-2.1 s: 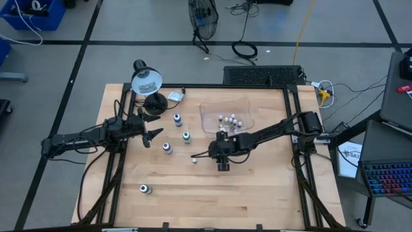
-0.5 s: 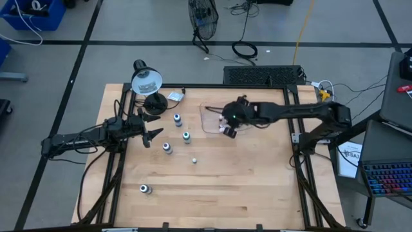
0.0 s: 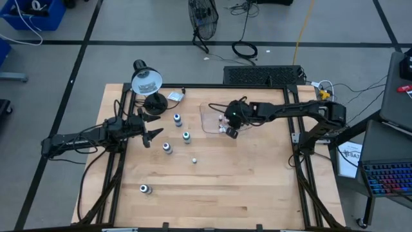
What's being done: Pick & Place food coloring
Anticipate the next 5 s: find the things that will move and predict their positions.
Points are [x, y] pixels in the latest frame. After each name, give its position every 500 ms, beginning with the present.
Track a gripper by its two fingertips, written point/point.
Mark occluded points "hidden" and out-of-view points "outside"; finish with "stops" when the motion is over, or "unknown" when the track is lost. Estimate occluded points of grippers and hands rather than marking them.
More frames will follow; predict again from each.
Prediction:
robot's right gripper: [227, 121]/[228, 119] [227, 125]/[227, 123] [226, 126]/[228, 121] [213, 125]/[214, 119] [199, 160]/[198, 152] [194, 163]/[193, 155] [193, 164]/[192, 157] [192, 163]/[192, 157] [197, 152]/[197, 150] [222, 113]/[223, 112] [226, 116]/[227, 114]

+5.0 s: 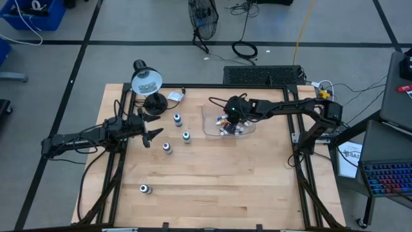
robot's right gripper: [226, 116]/[227, 114] [225, 116]/[226, 114] [224, 116]/[226, 113] [237, 107]/[239, 104] [270, 116]/[273, 113] [268, 128]/[269, 126] [262, 130]/[261, 126] [258, 128]/[258, 124] stops

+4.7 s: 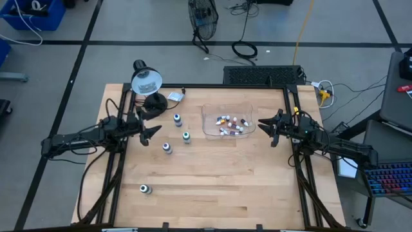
robot's left gripper: [160, 114]/[162, 125] [165, 116]/[167, 125] [177, 113]/[180, 125] [177, 109]/[179, 121] [179, 117]/[180, 128] [180, 117]/[180, 128] [180, 118]/[180, 125] [182, 113]/[183, 118] [206, 96]/[206, 103] [212, 113]/[211, 118] [211, 110]/[210, 115]

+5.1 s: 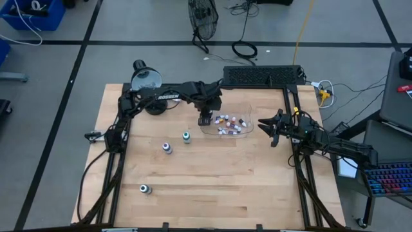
robot's left gripper: [211, 110]/[211, 116] [209, 99]/[210, 109] [190, 111]/[192, 121] [182, 129]/[182, 139] [186, 132]/[185, 142] [188, 131]/[187, 141] [188, 131]/[188, 141] [187, 131]/[187, 141] [186, 133]/[186, 139] [203, 106]/[203, 113] [210, 117]/[209, 123]

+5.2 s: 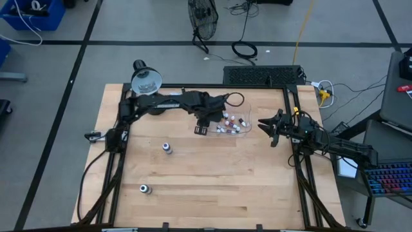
purple food coloring bottle: [167, 148] [167, 148] [167, 148] [167, 148] [167, 148] hidden hidden hidden hidden [198, 126] hidden
robot's left gripper: [209, 116]/[208, 121] [207, 108]/[207, 113] [204, 112]/[204, 117] [205, 106]/[206, 116] [195, 113]/[196, 126] [166, 132]/[168, 143] [163, 142]/[166, 151] [166, 143]/[168, 151] [167, 142]/[169, 149] [191, 127]/[191, 134] [205, 112]/[205, 118]

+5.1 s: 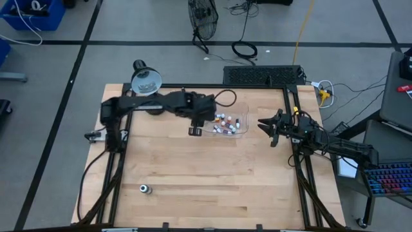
robot's left gripper: [204, 114]/[204, 120] [203, 116]/[202, 122] [202, 118]/[202, 123] [202, 116]/[202, 125] [200, 110]/[201, 122] [165, 128]/[173, 137] [142, 165]/[151, 172] [150, 179]/[158, 187] [137, 185]/[146, 192] [135, 184]/[145, 193] [139, 182]/[149, 193]

